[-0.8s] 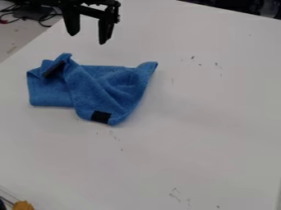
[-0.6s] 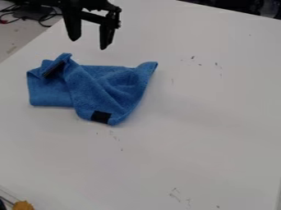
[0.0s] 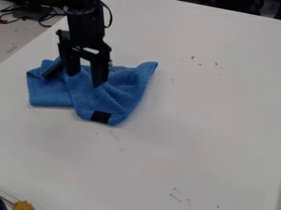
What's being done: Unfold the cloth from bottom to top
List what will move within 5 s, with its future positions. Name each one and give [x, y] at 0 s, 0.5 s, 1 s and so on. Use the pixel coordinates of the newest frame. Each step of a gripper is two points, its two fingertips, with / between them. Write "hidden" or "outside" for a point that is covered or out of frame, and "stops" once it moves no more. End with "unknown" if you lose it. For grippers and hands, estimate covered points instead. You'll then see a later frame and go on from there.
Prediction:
blue cloth: [94, 87] [94, 87] [94, 87] [94, 87] [94, 87] [93, 87] [91, 87] [91, 85] [94, 75] [102, 67] [106, 68]
black robot gripper: [72, 75]/[97, 87] [81, 89]/[90, 104] [88, 99]/[86, 117] [90, 104]/[88, 123] [93, 110]/[91, 128] [93, 108]/[91, 123] [92, 101]/[90, 110] [94, 86]/[93, 90] [111, 40]/[110, 43] [133, 22]/[132, 25] [143, 24]/[142, 27]

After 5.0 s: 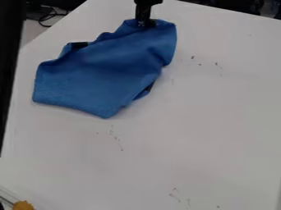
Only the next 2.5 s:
black robot gripper: [143, 24]/[142, 27] [136, 20]/[137, 24] [136, 26]/[138, 34] [135, 11]/[137, 21] [124, 18]/[142, 25] [112, 30]/[148, 34]

